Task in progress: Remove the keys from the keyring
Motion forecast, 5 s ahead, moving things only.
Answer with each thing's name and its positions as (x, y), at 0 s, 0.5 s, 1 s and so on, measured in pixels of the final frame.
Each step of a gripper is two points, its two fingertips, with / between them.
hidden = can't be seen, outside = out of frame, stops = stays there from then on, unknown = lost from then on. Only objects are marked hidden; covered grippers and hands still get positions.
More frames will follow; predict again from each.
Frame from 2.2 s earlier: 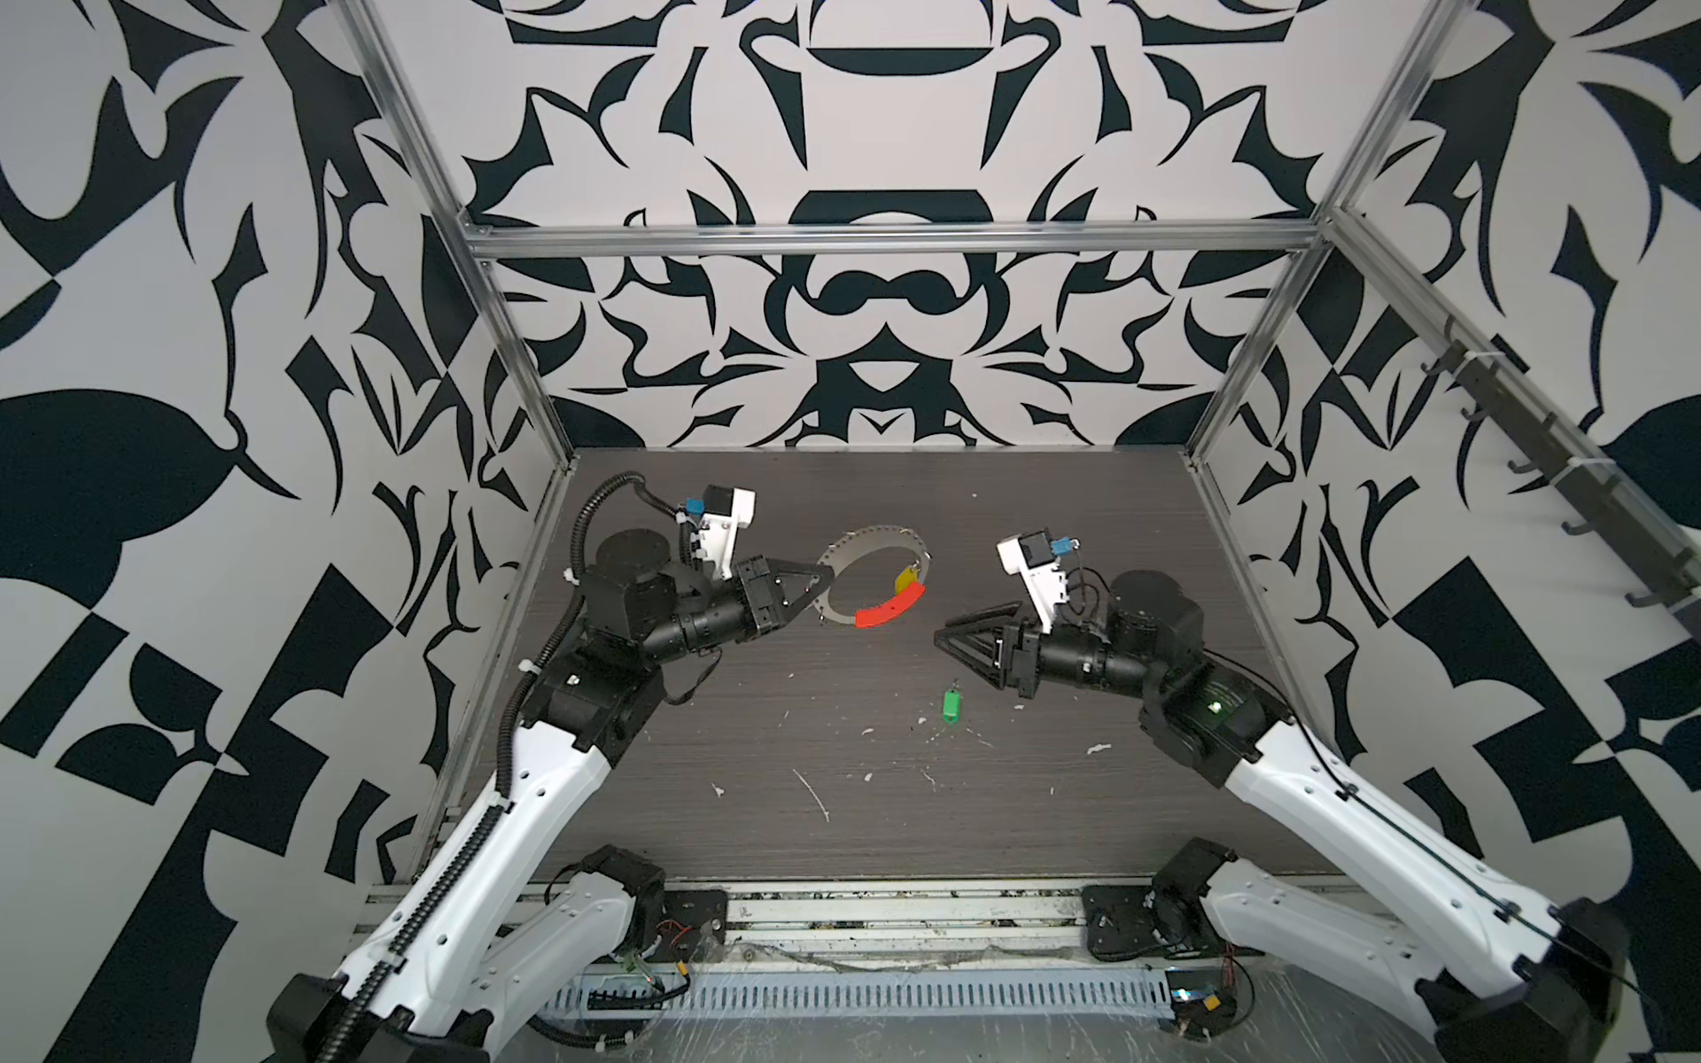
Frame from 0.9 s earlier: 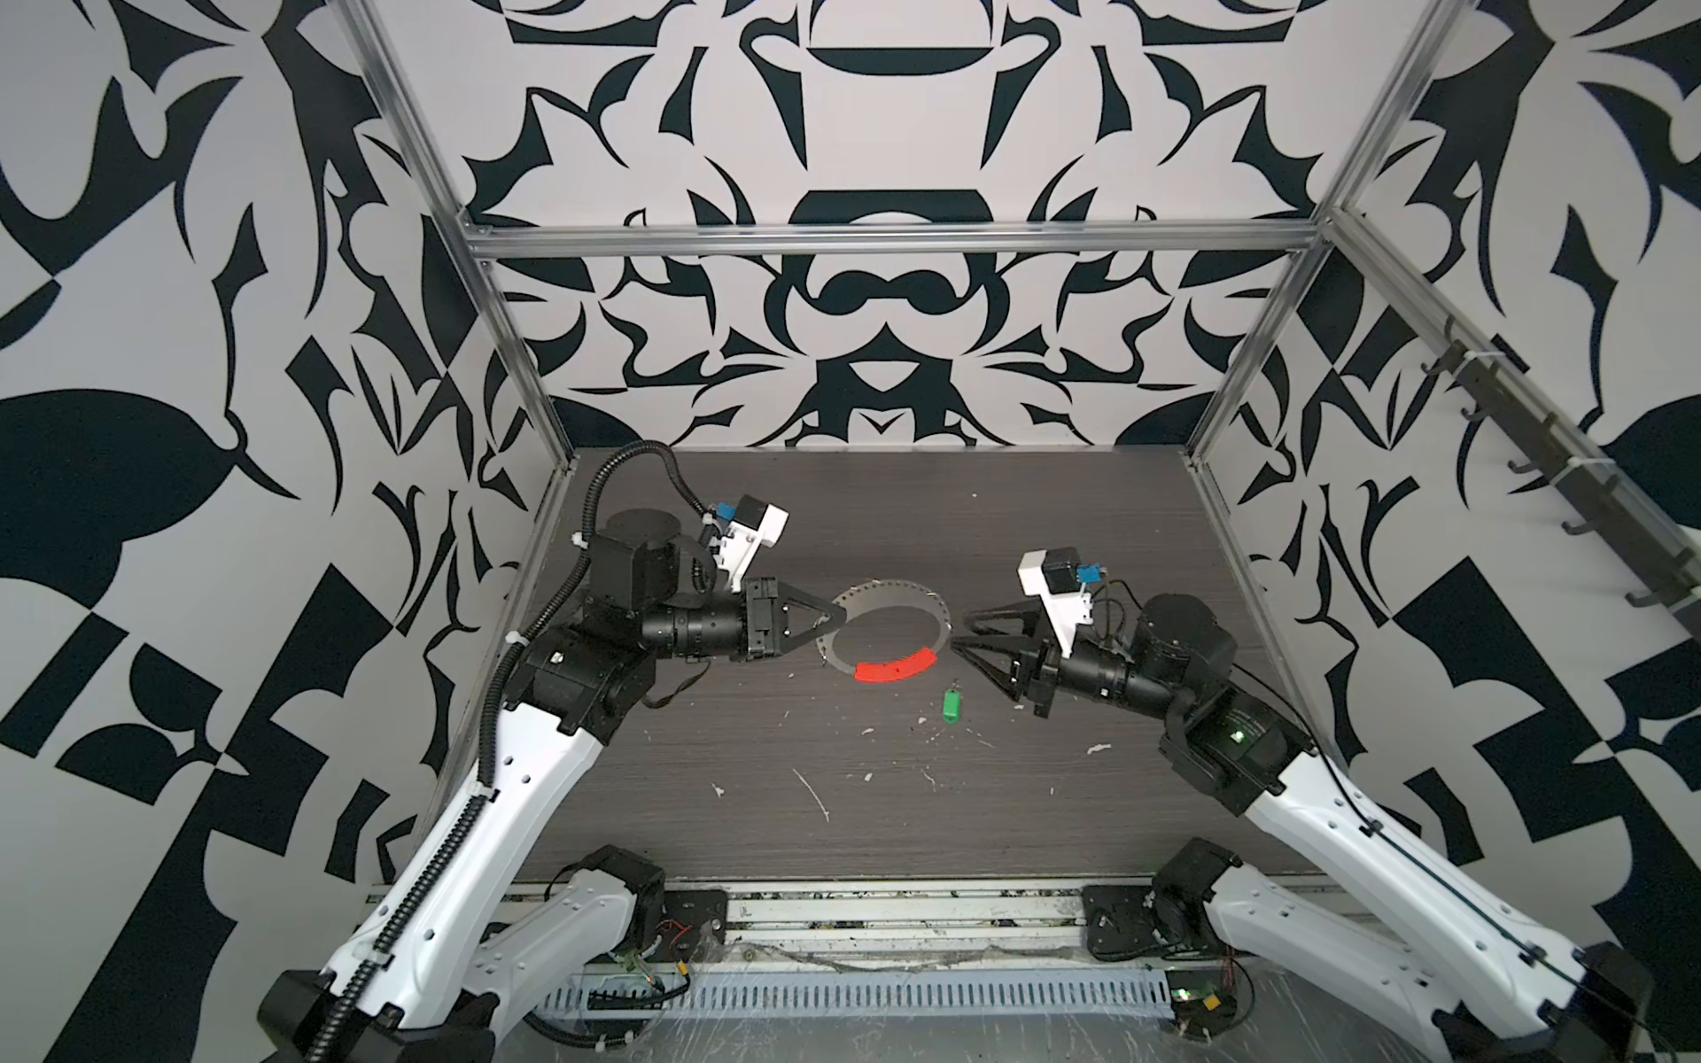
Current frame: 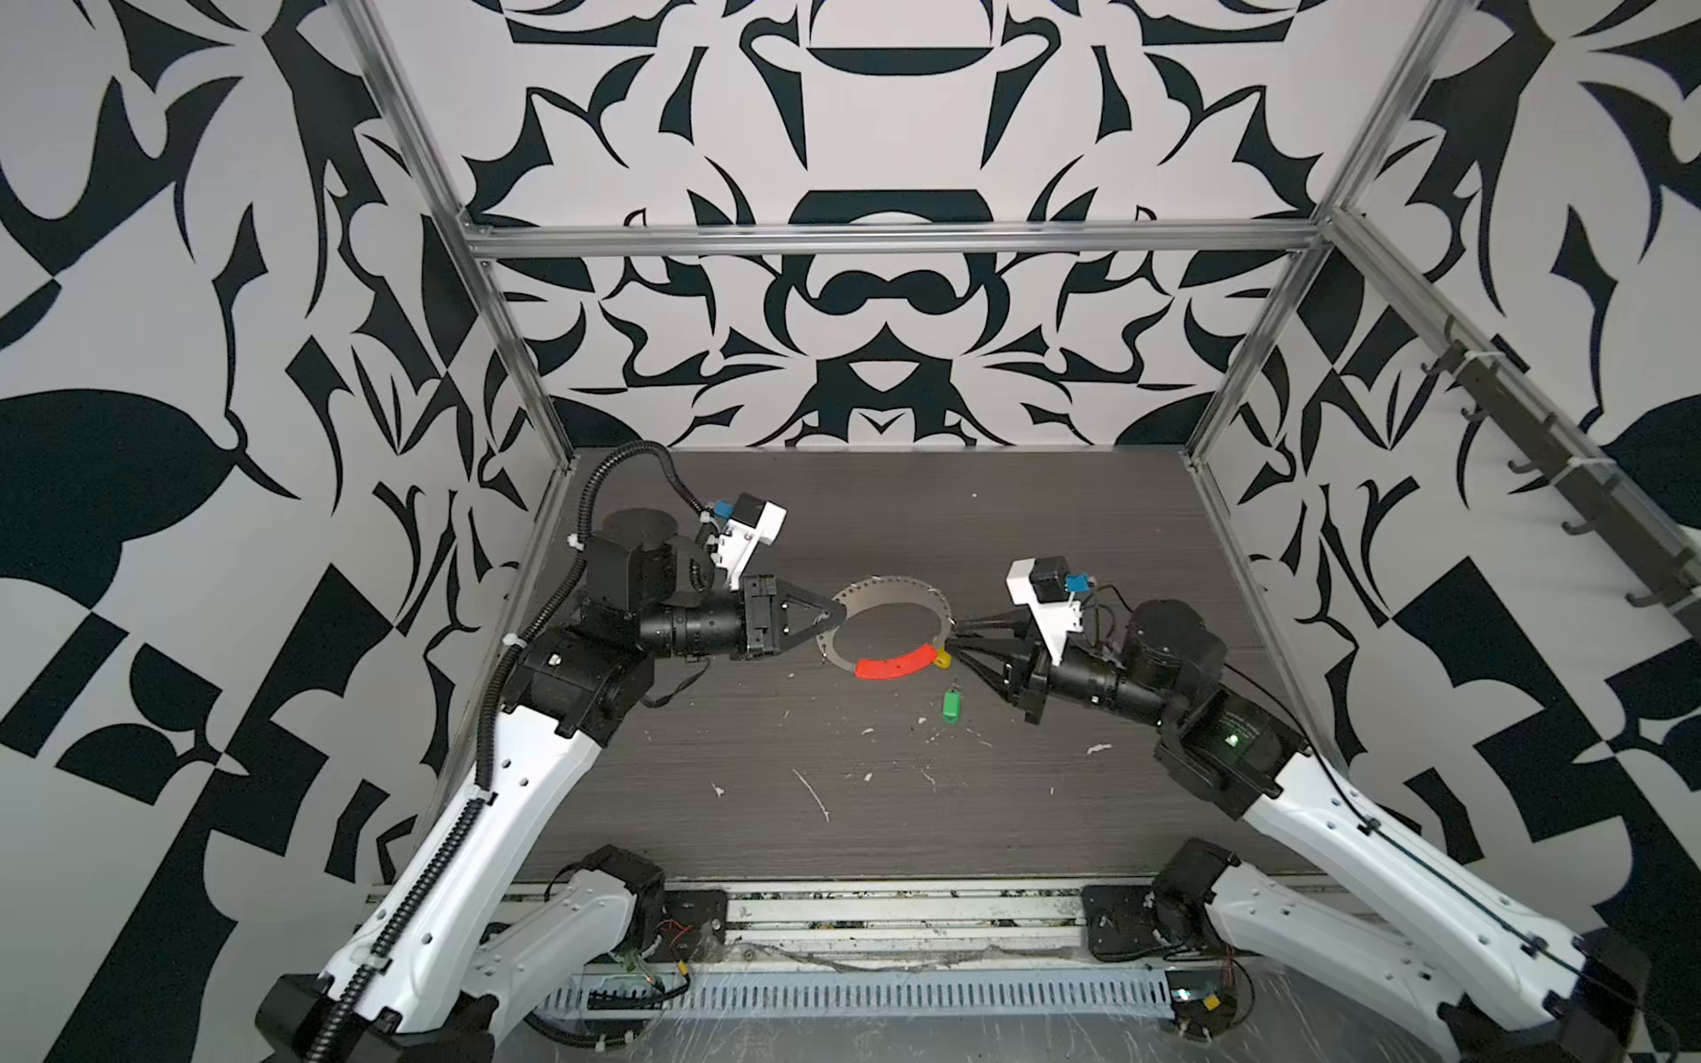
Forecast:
large metal keyring with red grip: (885, 627) (885, 625) (887, 625) (887, 625) (895, 629) (945, 640) (955, 656) (903, 683) (914, 676) (899, 677) (882, 680)
key with yellow tag: (944, 656) (944, 648) (945, 650) (948, 648) (953, 637) (947, 646) (938, 656) (925, 667) (907, 668) (904, 661) (904, 653)
robot's left gripper: (843, 614)/(843, 614) (843, 611)/(844, 611) (844, 611)/(845, 611) (844, 612)/(845, 611) (836, 621)/(845, 616) (813, 619)/(833, 613) (812, 611)/(828, 610) (875, 620)/(888, 632) (897, 637)/(905, 646) (905, 644)/(905, 644) (898, 628)/(898, 629)
robot's right gripper: (946, 644)/(954, 628) (949, 635)/(959, 619) (949, 632)/(956, 618) (953, 624)/(953, 623) (955, 614)/(955, 612) (942, 627)/(943, 626) (935, 633)/(936, 632) (913, 648)/(913, 647) (911, 650)/(911, 649) (910, 645)/(910, 644) (944, 631)/(951, 604)

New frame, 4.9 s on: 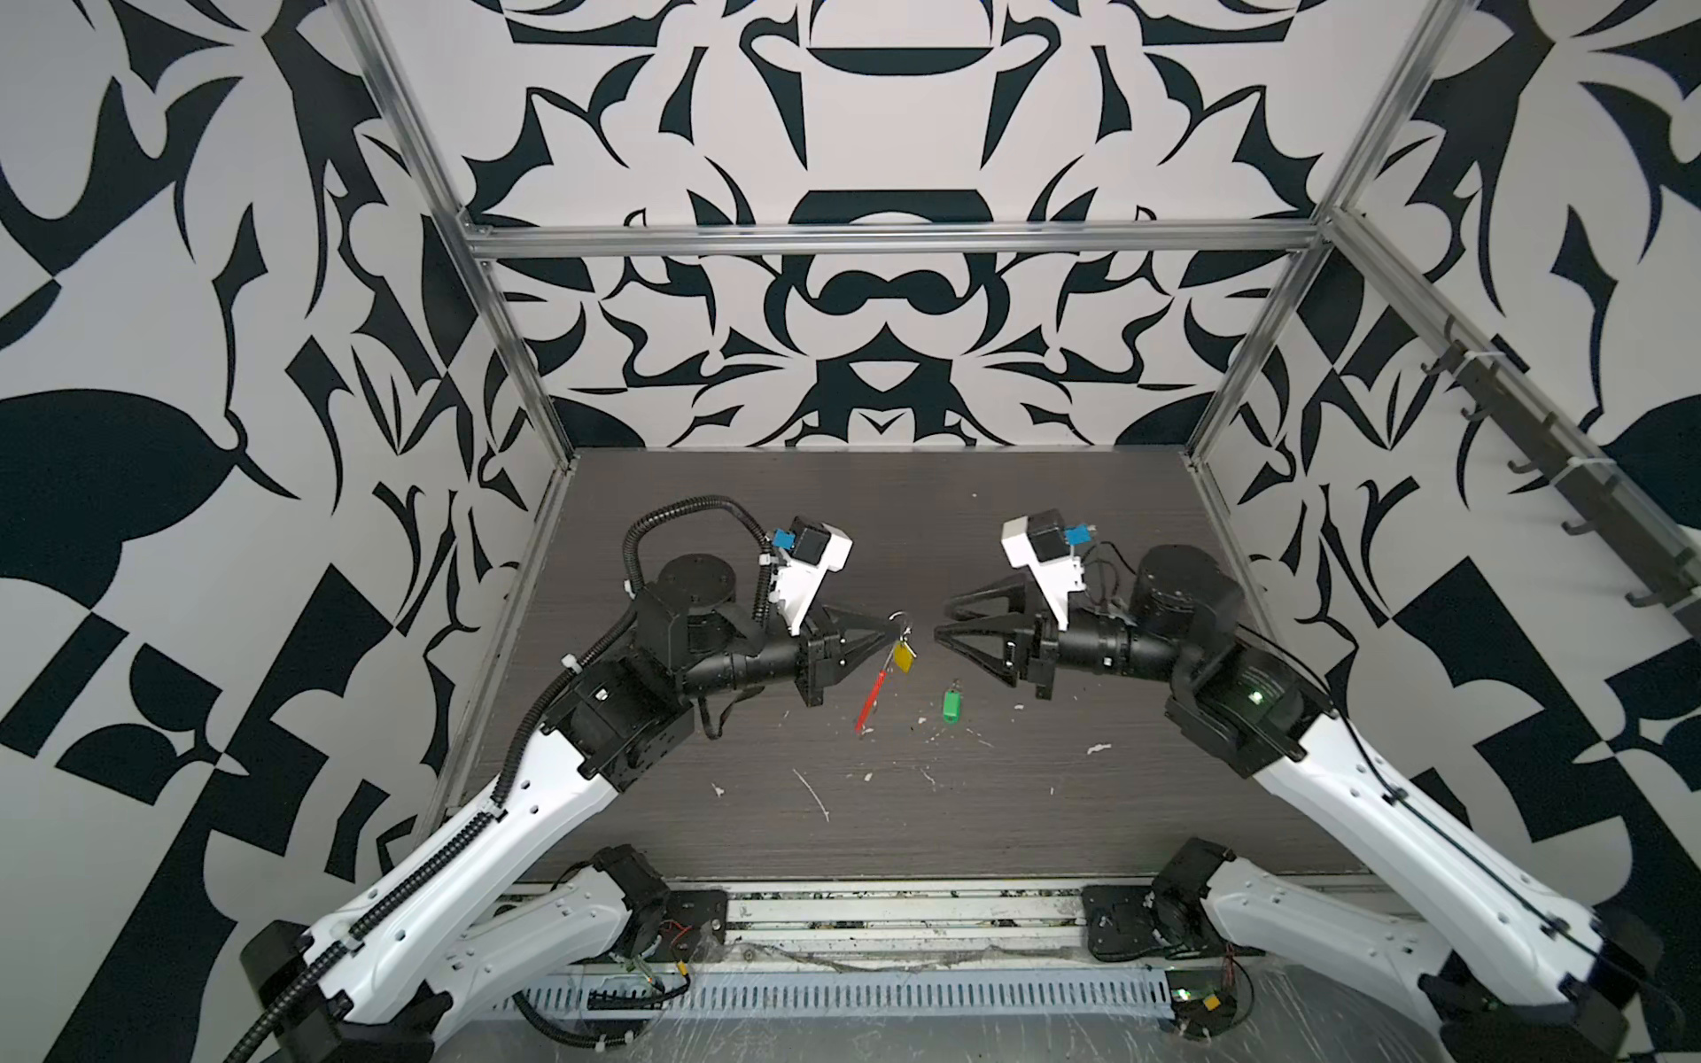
robot's right gripper: (936, 632)/(942, 607) (933, 643)/(941, 618) (917, 658)/(924, 631) (895, 674)/(902, 648) (898, 659)/(899, 657) (911, 658)/(912, 655) (906, 645)/(907, 642) (909, 640)/(910, 638) (915, 646)/(916, 644) (904, 660)/(905, 657) (893, 666)/(894, 663)

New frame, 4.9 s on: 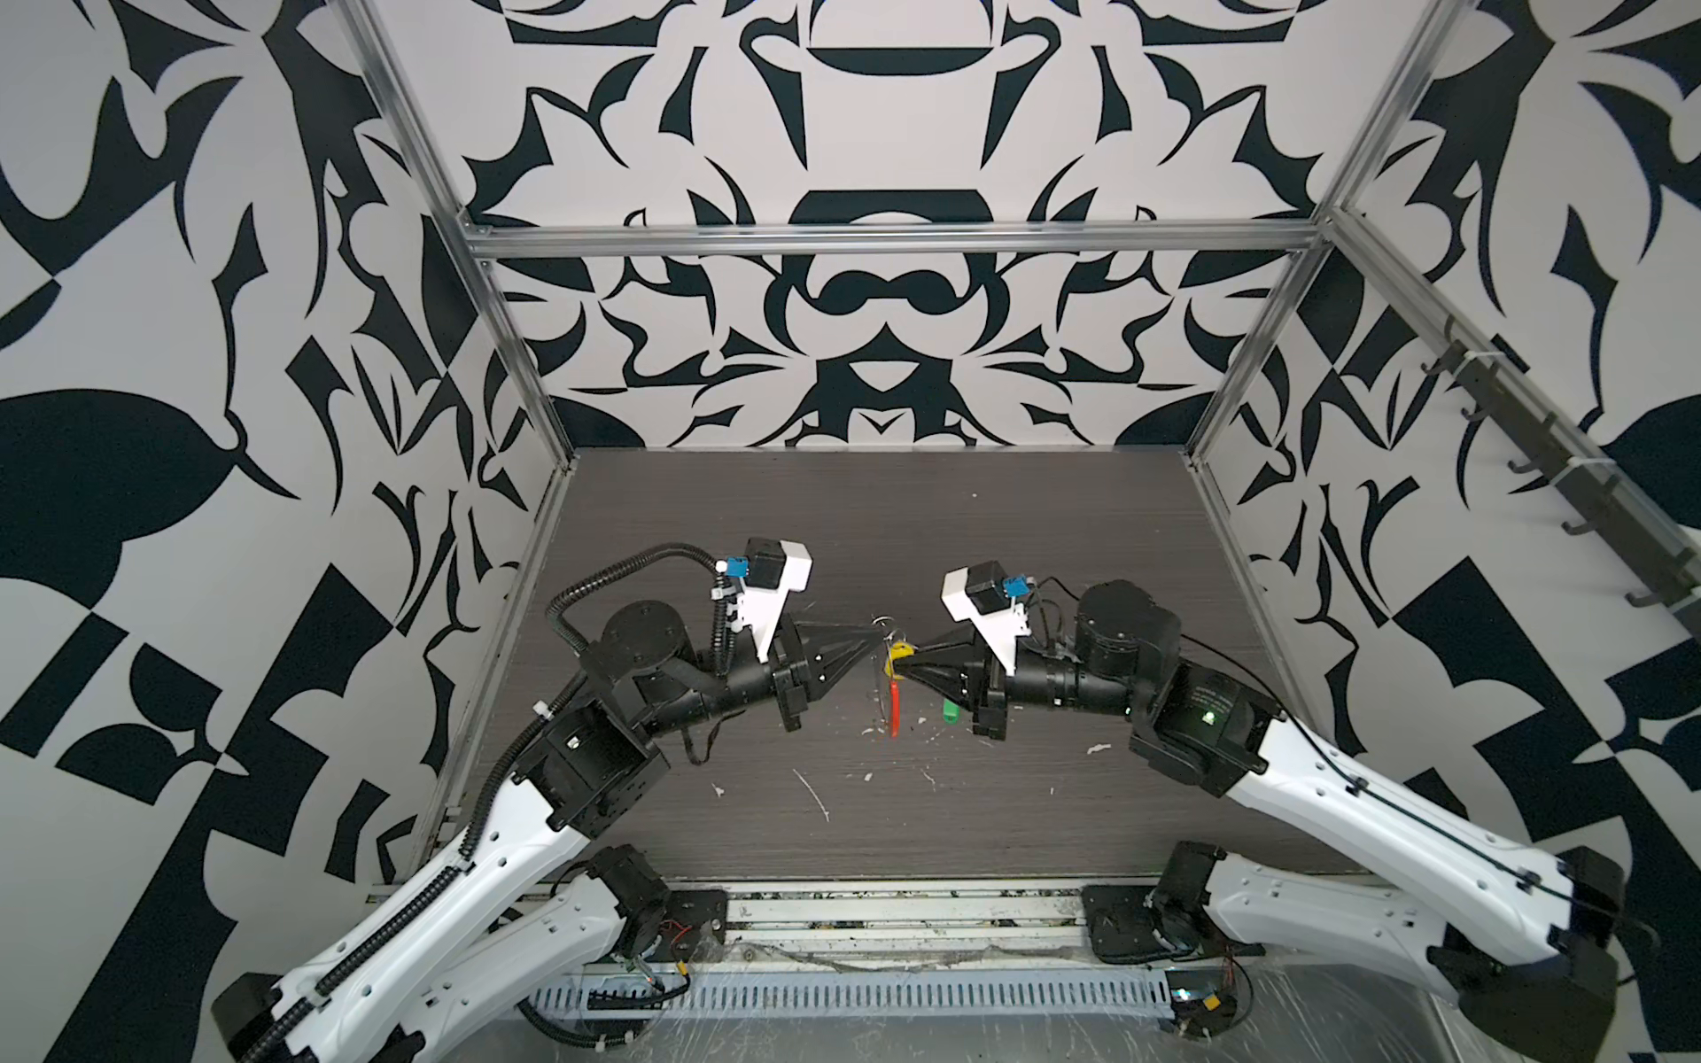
key with yellow tag: (896, 654) (896, 664) (896, 665) (888, 668) (888, 672) (887, 671) (884, 668) (882, 667) (885, 669) (897, 689) (905, 694)
robot's left gripper: (880, 630)/(880, 631) (889, 637)/(889, 638) (881, 637)/(882, 638) (876, 639)/(877, 640) (875, 642)/(876, 643) (875, 641)/(875, 642) (869, 638)/(870, 639) (871, 638)/(871, 639) (872, 638)/(872, 638) (850, 645)/(861, 665) (878, 661)/(886, 673)
robot's right gripper: (895, 664)/(895, 661) (895, 681)/(899, 666) (915, 698)/(922, 662) (894, 647)/(899, 611) (892, 635)/(891, 614) (885, 642)/(884, 627) (881, 647)/(880, 635) (881, 642)/(880, 633) (880, 637)/(880, 636) (892, 658)/(892, 657) (899, 668)/(899, 667)

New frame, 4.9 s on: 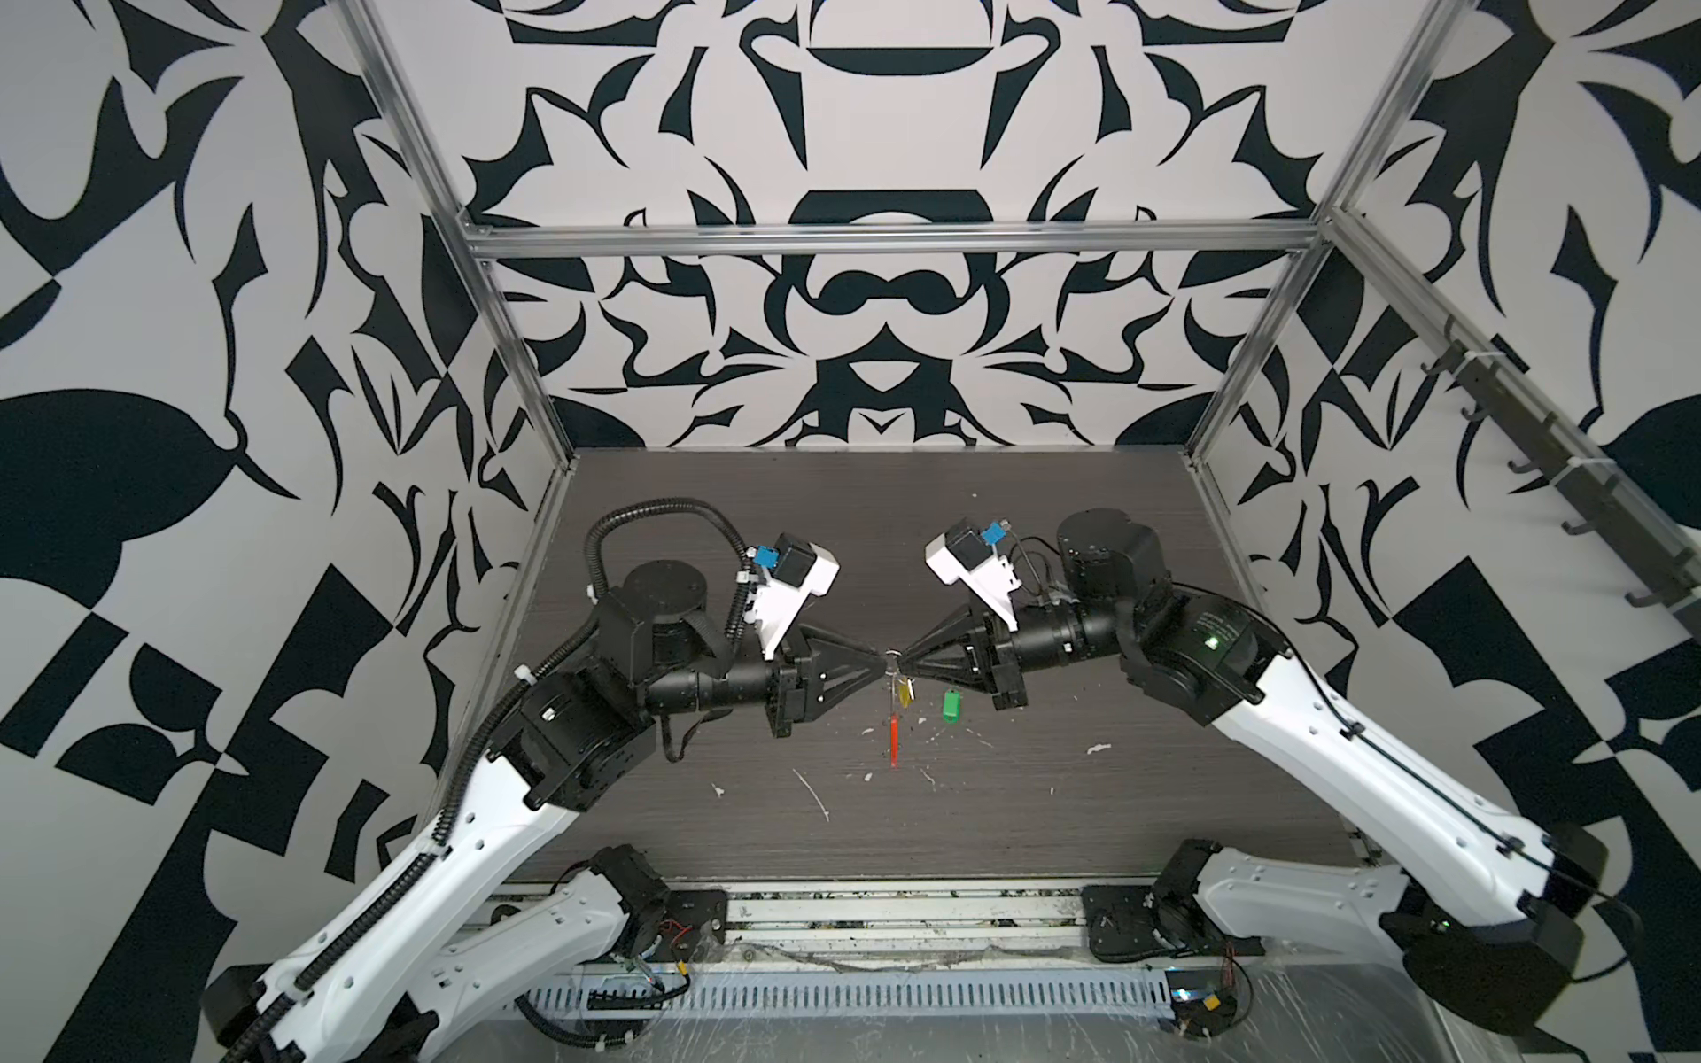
large metal keyring with red grip: (893, 715) (880, 725) (886, 719) (890, 707) (879, 688) (882, 682) (877, 688) (877, 694) (869, 683) (864, 686) (853, 699)
key with yellow tag: (906, 691) (901, 702) (899, 697) (894, 675) (880, 657) (880, 650) (879, 649) (877, 651) (872, 656) stops
robot's left gripper: (877, 655)/(885, 668) (887, 666)/(892, 675) (888, 667)/(889, 667) (882, 652)/(882, 652) (867, 628)/(867, 628) (868, 626)/(868, 626) (868, 627)/(869, 627) (864, 627)/(864, 628) (857, 622)/(857, 622) (857, 628)/(858, 628) (858, 639)/(859, 640)
robot's right gripper: (900, 665)/(900, 664) (899, 671)/(899, 670) (896, 667)/(896, 666) (902, 646)/(903, 619) (893, 656)/(895, 630) (885, 661)/(888, 634) (887, 646)/(888, 640) (884, 654)/(884, 652) (879, 662)/(879, 660) (868, 668)/(868, 667) (896, 687)/(901, 657)

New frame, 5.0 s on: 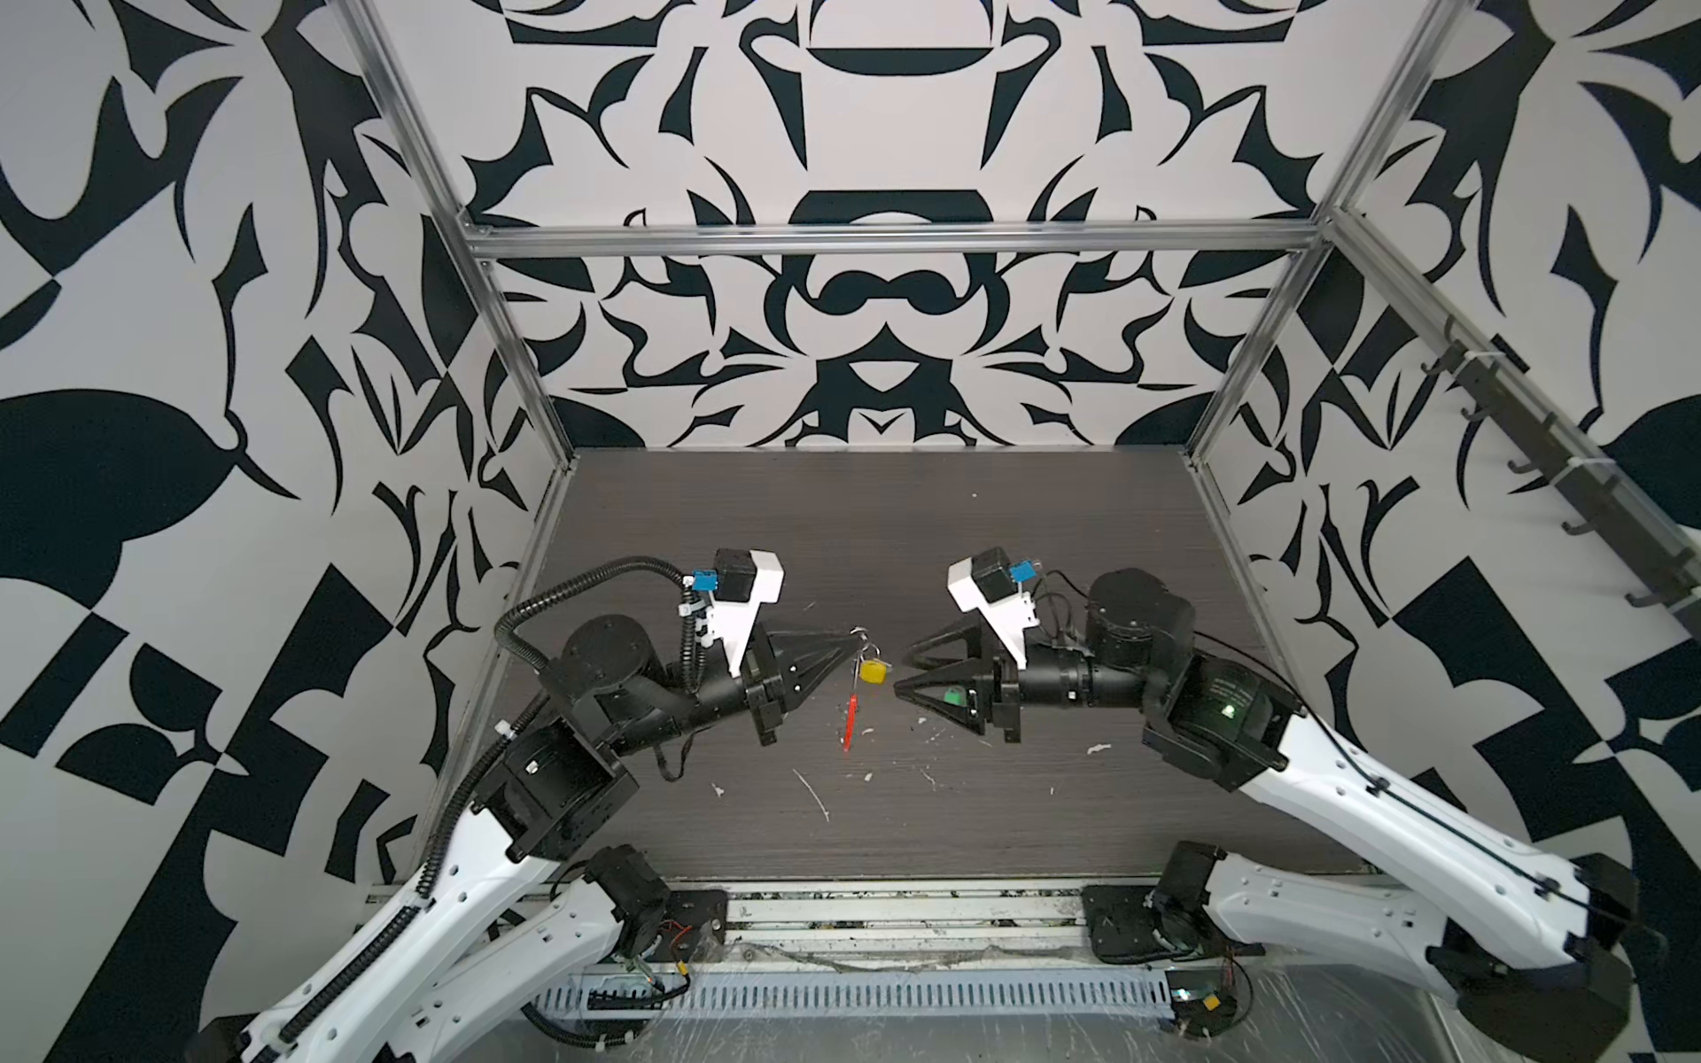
large metal keyring with red grip: (853, 699) (864, 707) (864, 709) (861, 707) (880, 714) (876, 734) (886, 742) (877, 738) (869, 727) (864, 712) (866, 683)
key with yellow tag: (872, 670) (874, 680) (872, 680) (874, 687) (886, 695) (891, 706) (899, 718) (897, 716) (886, 698) (875, 675) (866, 648)
robot's left gripper: (858, 639)/(859, 640) (863, 647)/(863, 648) (860, 647)/(861, 648) (858, 640)/(866, 656) (859, 645)/(870, 664) (870, 672)/(877, 683) (862, 670)/(872, 688) (875, 673)/(881, 682) (874, 670)/(874, 671) (864, 645)/(865, 645) (854, 619)/(854, 619)
robot's right gripper: (896, 687)/(901, 657) (866, 657)/(868, 630) (864, 657)/(863, 648) (867, 652)/(867, 651) (883, 664)/(883, 664) (889, 680)/(889, 679) (892, 689)/(892, 689) (887, 687)/(887, 686) (884, 675)/(884, 668) (894, 666)/(895, 635) (896, 621)/(904, 597)

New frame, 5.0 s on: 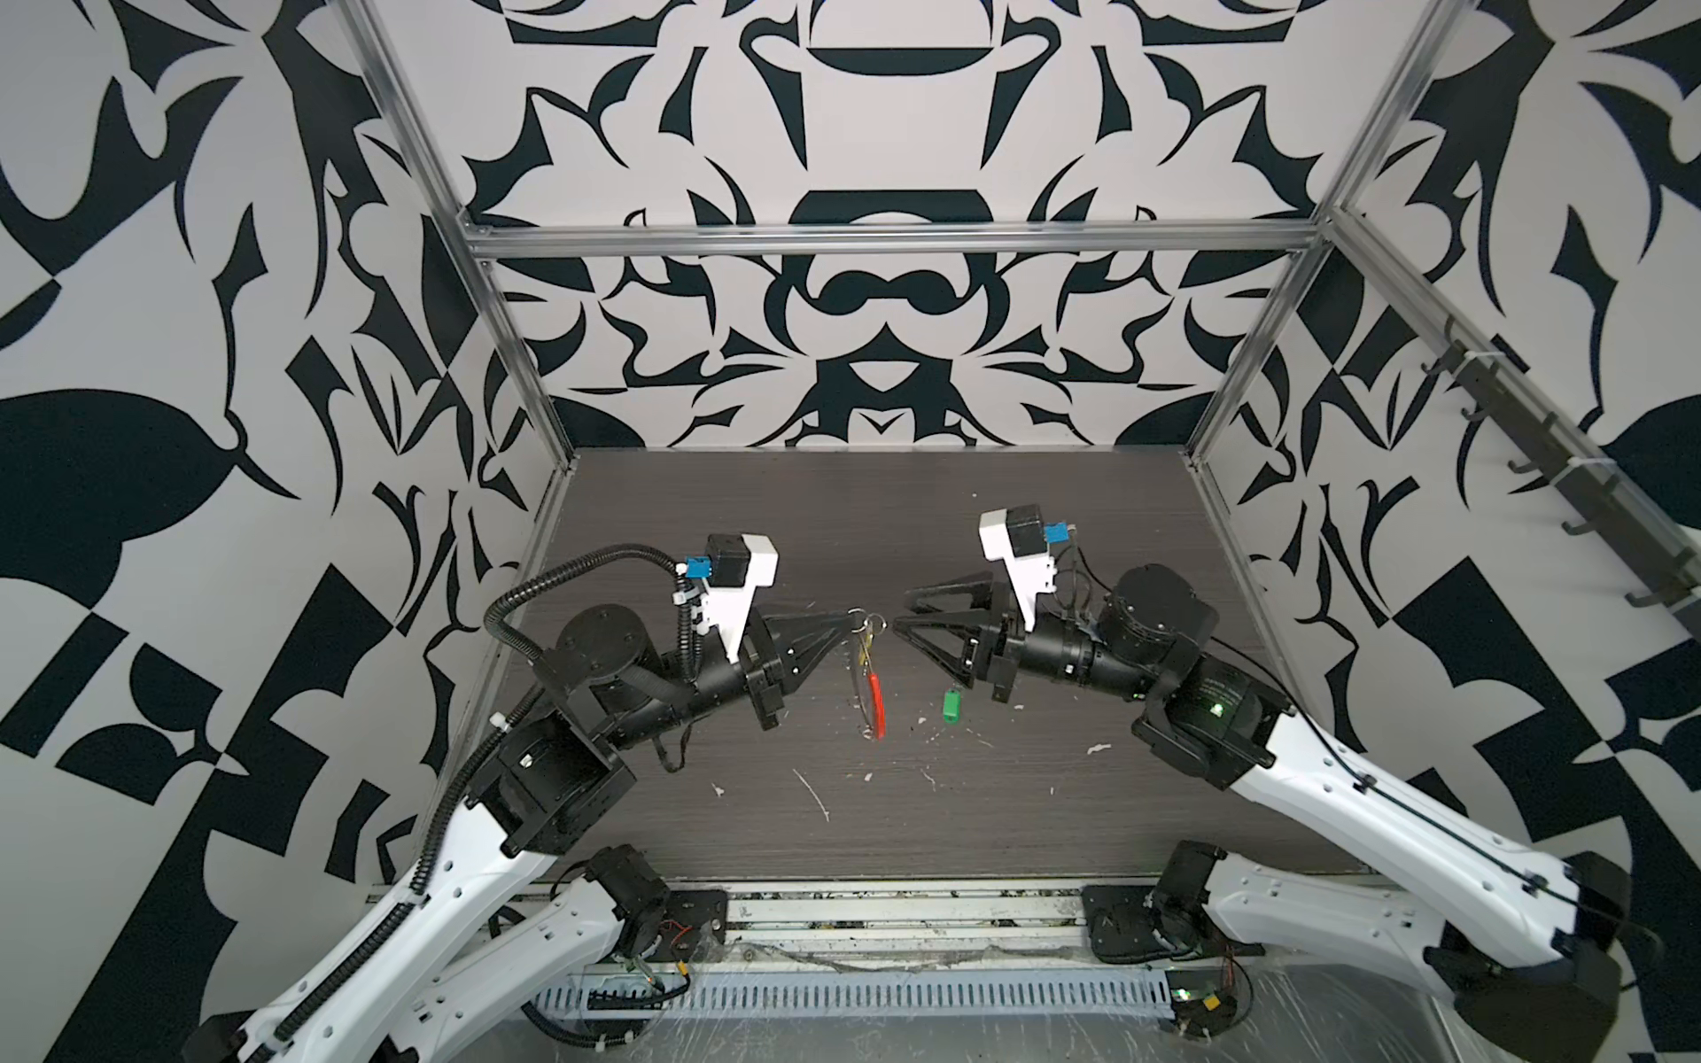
large metal keyring with red grip: (866, 683) (856, 662) (853, 659) (856, 662) (852, 660) (845, 659) (836, 657) (838, 660) (828, 663) (848, 681) (848, 698)
robot's right gripper: (896, 621)/(904, 597) (868, 608)/(877, 593) (864, 596)/(869, 589) (862, 598)/(868, 590) (859, 600)/(869, 588) (853, 603)/(858, 597) (854, 602)/(855, 601) (852, 607)/(853, 606) (839, 621)/(840, 620) (868, 638)/(878, 626) (860, 636)/(865, 616)

